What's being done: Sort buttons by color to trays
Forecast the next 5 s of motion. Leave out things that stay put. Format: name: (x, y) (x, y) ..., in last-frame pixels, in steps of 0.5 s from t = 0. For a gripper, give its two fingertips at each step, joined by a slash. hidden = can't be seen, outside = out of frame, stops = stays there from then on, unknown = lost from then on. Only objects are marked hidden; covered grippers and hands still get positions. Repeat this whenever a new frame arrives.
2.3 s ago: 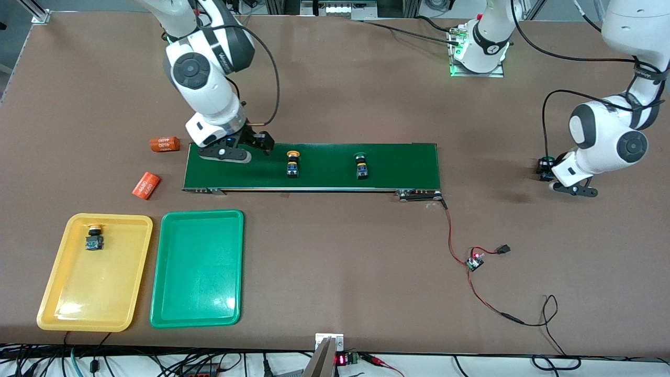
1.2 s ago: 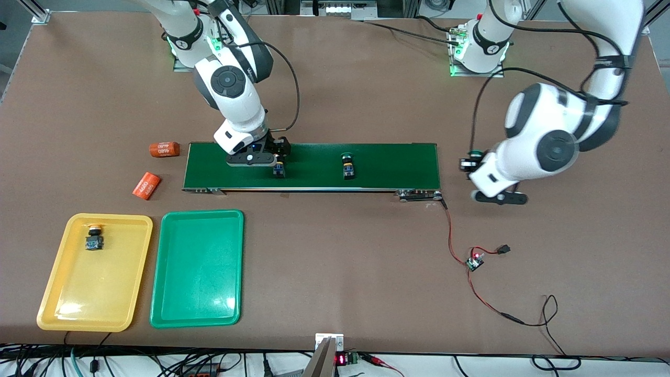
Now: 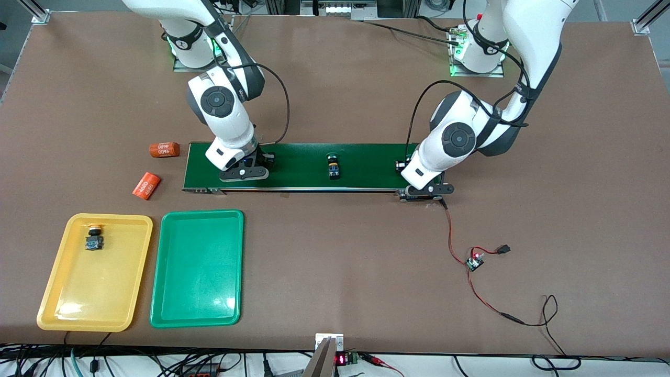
yellow-capped push button: (265, 164) (261, 164) hidden hidden (113, 234) (118, 239) stops
green-capped push button: (333, 167) (326, 167) (320, 167) (314, 167) (307, 167) (301, 167) (295, 167) (289, 167) (283, 167) (277, 167) hidden
green-capped push button: (405, 167) (402, 167) (399, 168) (392, 168) (386, 168) (380, 168) (374, 168) (369, 168) (362, 168) (356, 168) (350, 168)
robot's left gripper: (402, 171)/(417, 171) (397, 173)/(425, 171) (416, 164)/(449, 162) (474, 159)/(510, 163) (532, 157)/(572, 157) (538, 144)/(579, 143) (550, 137)/(593, 140) (546, 137)/(588, 141) stops
robot's right gripper: (253, 173)/(263, 173) (239, 184)/(250, 184) (158, 208)/(169, 206) (110, 230)/(121, 227) (104, 243)/(116, 240) (94, 247)/(123, 240) (116, 214)/(148, 212) (158, 175)/(188, 173) (204, 160)/(234, 161) (235, 156)/(265, 157) (246, 163)/(275, 164)

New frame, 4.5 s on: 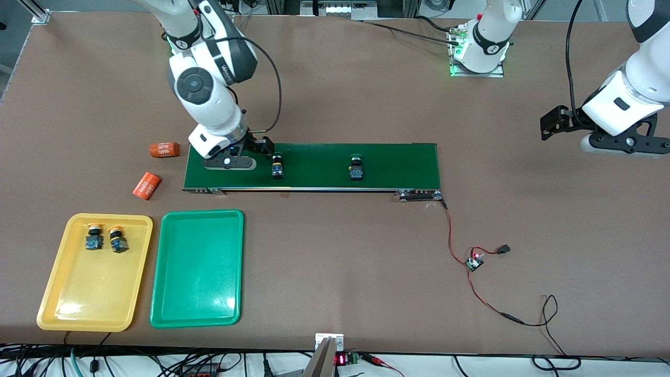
green-capped push button: (276, 167) hidden hidden hidden hidden hidden hidden hidden (189, 237) stops
green-capped push button: (356, 168) (350, 168) (343, 168) (337, 168) (331, 168) (326, 168) (320, 168) (314, 168) (307, 168) (301, 168) (295, 168)
robot's right gripper: (237, 156)/(266, 157) (246, 164)/(275, 164) (249, 171)/(275, 171) (256, 175)/(266, 175) (236, 190)/(246, 190) (179, 224)/(190, 224) (186, 243)/(196, 242) (170, 244)/(199, 242) (197, 195)/(227, 197) (238, 160)/(266, 164) (252, 155)/(280, 159)

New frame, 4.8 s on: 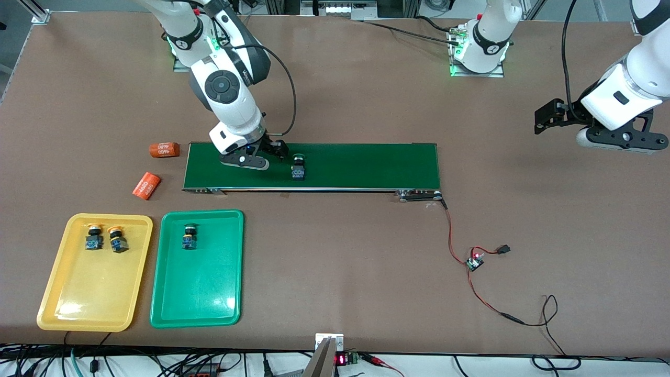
green-capped push button: (297, 168) (291, 168) (285, 168) (279, 167) (273, 167) hidden hidden hidden (209, 236) stops
robot's right gripper: (251, 155)/(279, 159) (253, 157)/(281, 161) (255, 157)/(283, 161) (259, 159)/(287, 161) (258, 169)/(280, 170) (259, 177)/(271, 177) (221, 201)/(235, 202) (190, 233)/(203, 233) (197, 241)/(213, 240) (185, 245)/(215, 244) (120, 200)/(158, 201)

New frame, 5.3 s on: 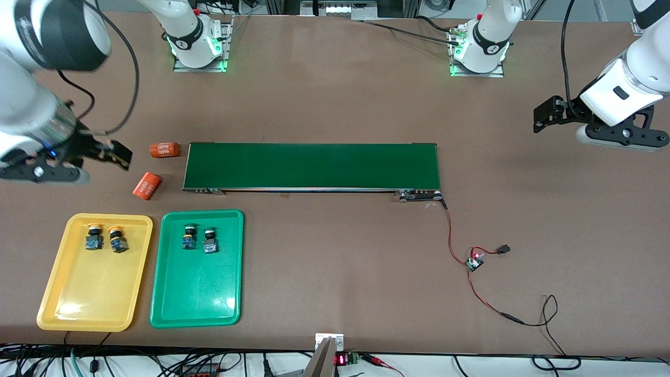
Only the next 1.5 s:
robot's right gripper: (82, 164)/(125, 166) (101, 149)/(138, 151) (107, 152)/(144, 154) (98, 148)/(136, 150)

